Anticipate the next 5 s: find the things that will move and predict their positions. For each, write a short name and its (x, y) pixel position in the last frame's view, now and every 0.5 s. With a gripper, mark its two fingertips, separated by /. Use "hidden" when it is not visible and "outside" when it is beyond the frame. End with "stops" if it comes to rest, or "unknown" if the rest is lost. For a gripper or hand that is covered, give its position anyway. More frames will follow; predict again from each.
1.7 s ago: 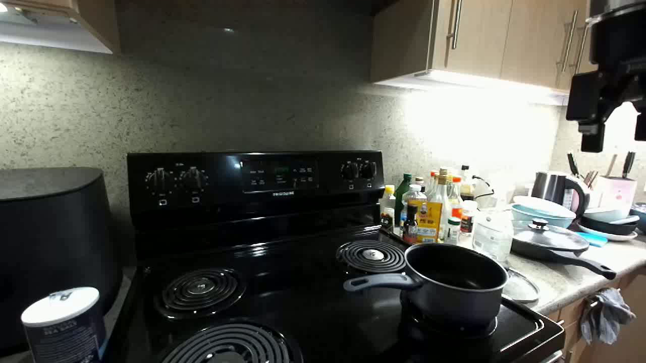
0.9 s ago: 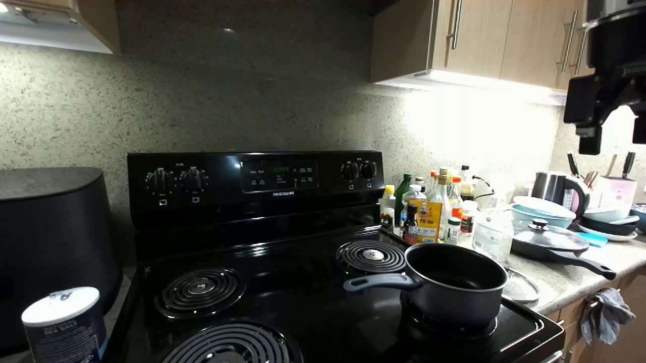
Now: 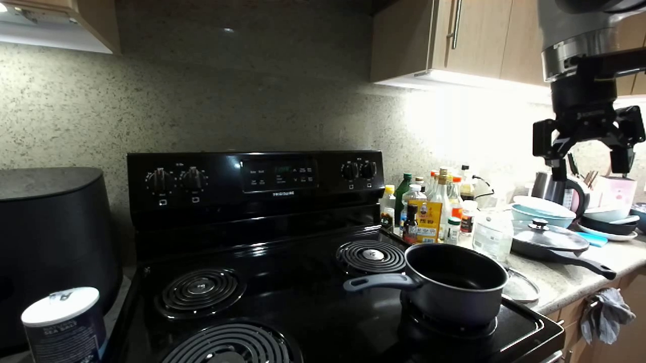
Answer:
gripper: (620, 174)/(563, 182) (598, 186)/(542, 194) (579, 205)/(525, 211) (576, 205)/(523, 212) (560, 227)/(511, 232) (545, 235)/(501, 239) (537, 237)/(494, 239) (518, 243)/(479, 243) (517, 244)/(478, 244) (517, 250)/(480, 251) (517, 254)/(480, 253)

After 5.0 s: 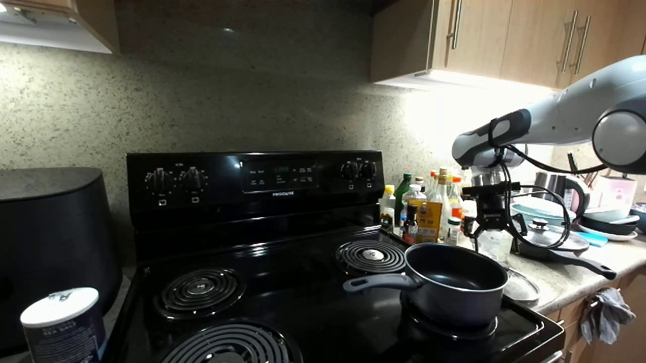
gripper: (517, 254)/(480, 253) (503, 256)/(469, 252) (470, 272)/(439, 264) (471, 269)/(441, 262) (488, 253)/(455, 246) (488, 257)/(456, 250) (505, 266)/(472, 258) (508, 266)/(475, 258) (521, 262)/(486, 253) (531, 260)/(495, 250) (523, 269)/(486, 263)

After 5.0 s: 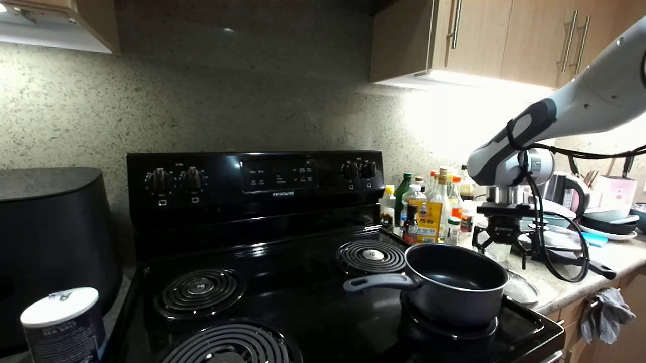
gripper: (523, 269)/(486, 263) (519, 274)/(482, 270) (511, 273)/(485, 271) (509, 271)/(485, 269) (515, 272)/(479, 268) (514, 271)/(477, 268) (515, 271)/(479, 268) (514, 272)/(478, 270) (513, 273)/(477, 271) (505, 274)/(485, 273) (504, 273)/(485, 272)

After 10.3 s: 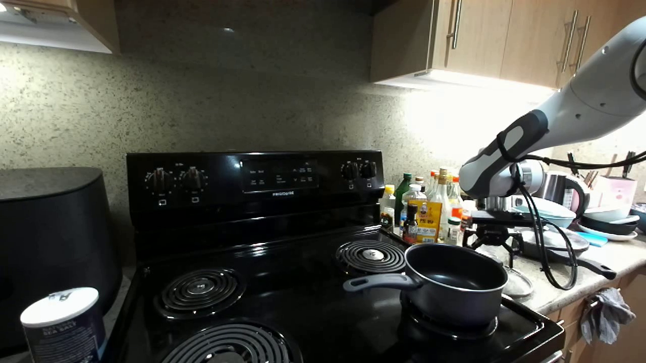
gripper: (510, 267)/(475, 263) (504, 265)/(470, 260) (509, 267)/(475, 263) (516, 266)/(482, 262) (512, 262)/(478, 257) (512, 231)/(481, 219) (520, 250)/(486, 242) (520, 271)/(485, 269) (515, 270)/(483, 269) (505, 268)/(488, 267) (504, 267)/(487, 266)

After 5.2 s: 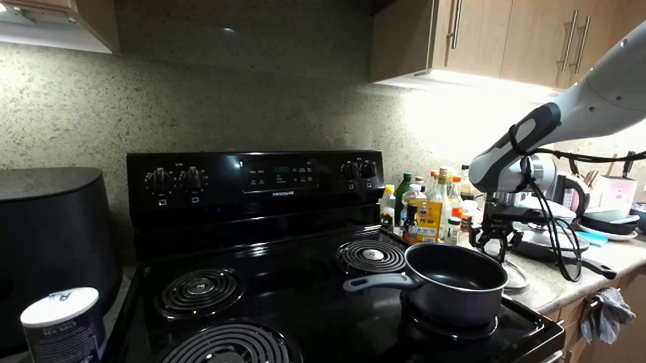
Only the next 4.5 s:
glass pot lid with black knob: (492, 270) (490, 265) (489, 253) (488, 234) (484, 226) (480, 223) (481, 221) (479, 219) (469, 185) (469, 190)
gripper: (500, 262)/(484, 261) (501, 258)/(485, 255) (497, 249)/(482, 246) (499, 226)/(483, 222) (499, 226)/(483, 222) (487, 213)/(472, 208) (495, 217)/(479, 214) (491, 215)/(476, 211) (480, 181)/(466, 175) (485, 184)/(470, 178)

